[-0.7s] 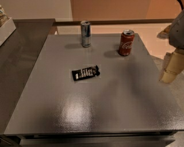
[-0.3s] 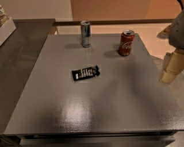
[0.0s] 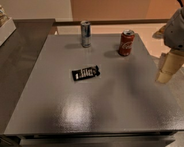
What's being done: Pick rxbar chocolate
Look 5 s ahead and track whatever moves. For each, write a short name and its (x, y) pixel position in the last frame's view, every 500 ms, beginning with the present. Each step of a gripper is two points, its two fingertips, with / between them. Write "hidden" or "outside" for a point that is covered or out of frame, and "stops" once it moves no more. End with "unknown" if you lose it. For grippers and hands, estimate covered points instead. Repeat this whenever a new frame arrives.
robot gripper: (159, 84)/(154, 36) (139, 86)/(131, 39) (121, 85)/(112, 43) (110, 84)/(103, 47) (103, 85)/(97, 51) (98, 87)/(93, 55) (95, 87)/(91, 59) (93, 85)/(90, 63) (92, 84)/(89, 67) (91, 81)/(90, 73) (91, 75)/(90, 67)

